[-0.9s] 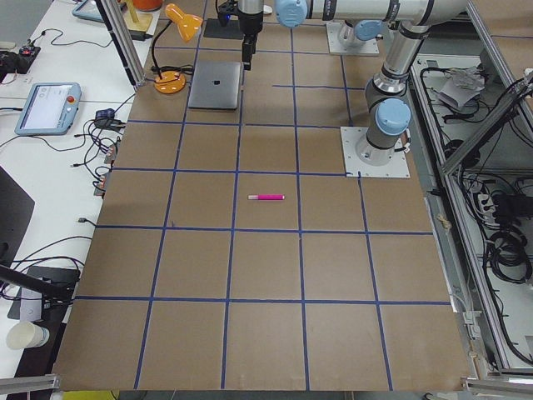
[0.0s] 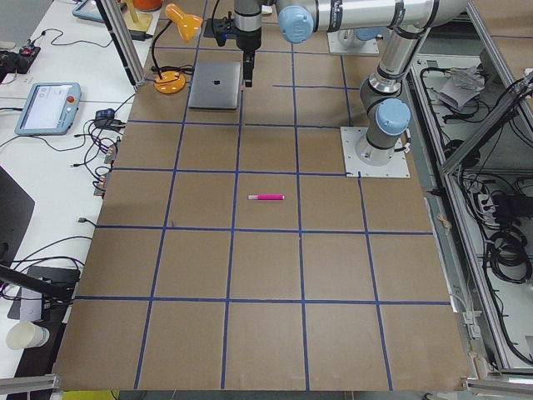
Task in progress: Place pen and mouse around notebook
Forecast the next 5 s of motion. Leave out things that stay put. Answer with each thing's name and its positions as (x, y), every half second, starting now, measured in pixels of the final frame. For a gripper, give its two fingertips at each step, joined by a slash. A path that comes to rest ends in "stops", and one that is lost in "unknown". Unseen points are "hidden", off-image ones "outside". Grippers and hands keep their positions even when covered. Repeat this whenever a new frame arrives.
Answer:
pink pen: (266, 198) (266, 198) (266, 198) (266, 198) (266, 198) (266, 197) (262, 184) (256, 164) (249, 125) (251, 93) (255, 83)
white computer mouse: (261, 10) (261, 10) (261, 10) (261, 10) (261, 10) (261, 10) (257, 10) (249, 9) (233, 16) (227, 22) (227, 25)
right gripper: (248, 87)/(248, 80) (253, 145)/(253, 136) (257, 175)/(257, 165) (261, 204)/(261, 193) (265, 207)/(265, 194) (265, 202)/(265, 195) (263, 188)/(262, 183) (260, 166)/(256, 162) (253, 126)/(248, 124) (254, 93)/(249, 92) (258, 83)/(253, 83)
left gripper: outside outside outside (257, 9)/(257, 3) (261, 14)/(261, 7) (262, 14)/(262, 7) (257, 14)/(257, 7) (249, 13)/(249, 7) (233, 20)/(233, 13) (226, 27)/(226, 19) (226, 25)/(226, 17)

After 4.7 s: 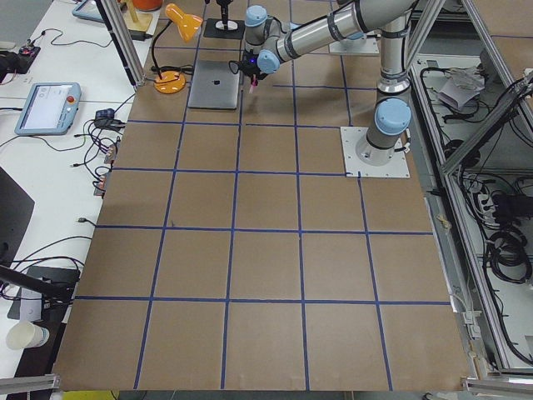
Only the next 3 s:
pink pen: (253, 82) (257, 84) (260, 85) (263, 86) stops
right gripper: (256, 82)/(252, 82) (259, 84)/(255, 84) (263, 83)/(256, 83) (266, 78)/(255, 78) (266, 74)/(257, 71) (262, 70)/(260, 64) (259, 68)/(262, 60)
left gripper: (226, 29)/(226, 22) (226, 21)/(226, 14) (227, 17)/(227, 10) outside outside outside outside

